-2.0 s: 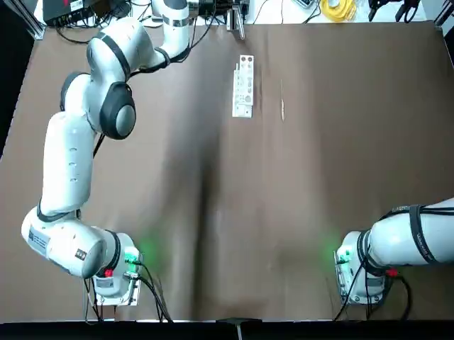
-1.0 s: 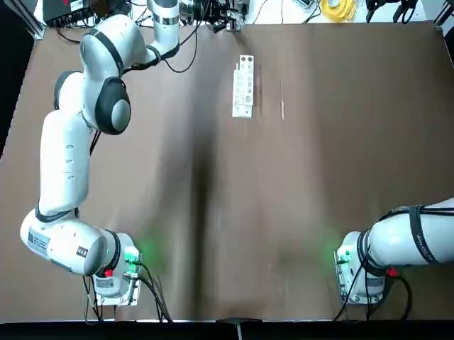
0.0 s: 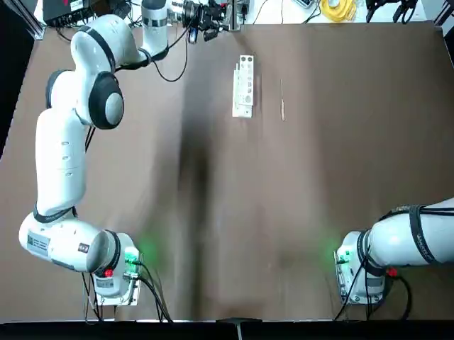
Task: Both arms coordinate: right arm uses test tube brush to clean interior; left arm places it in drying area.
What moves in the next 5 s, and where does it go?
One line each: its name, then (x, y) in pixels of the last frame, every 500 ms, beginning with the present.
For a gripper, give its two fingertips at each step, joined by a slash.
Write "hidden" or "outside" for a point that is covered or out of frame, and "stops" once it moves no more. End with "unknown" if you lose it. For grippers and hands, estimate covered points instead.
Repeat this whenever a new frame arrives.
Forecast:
clear glass test tube: (228, 10) (226, 10) (224, 9) (223, 10) (226, 18) (233, 28) (238, 33) (238, 36) (240, 42) stops
left gripper: (228, 18)/(226, 13) (226, 18)/(224, 13) (224, 18)/(222, 13) (223, 20)/(221, 15) (226, 27)/(224, 22) (233, 37)/(231, 32) (238, 42)/(236, 37) (238, 45)/(236, 40) (240, 50)/(238, 45) stops

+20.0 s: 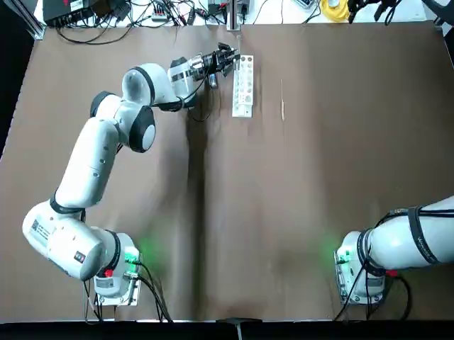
clear glass test tube: (239, 49) (239, 49) (239, 48) (239, 49) (239, 50) (239, 51) (239, 54) (239, 58) stops
left gripper: (240, 58)/(238, 54) (240, 58)/(238, 54) (240, 57)/(238, 53) (240, 58)/(238, 54) (240, 60)/(238, 55) (240, 61)/(238, 57) (240, 63)/(238, 54) (239, 60)/(235, 43) (237, 51)/(229, 29) (229, 40)/(228, 13) (184, 42)/(190, 15)

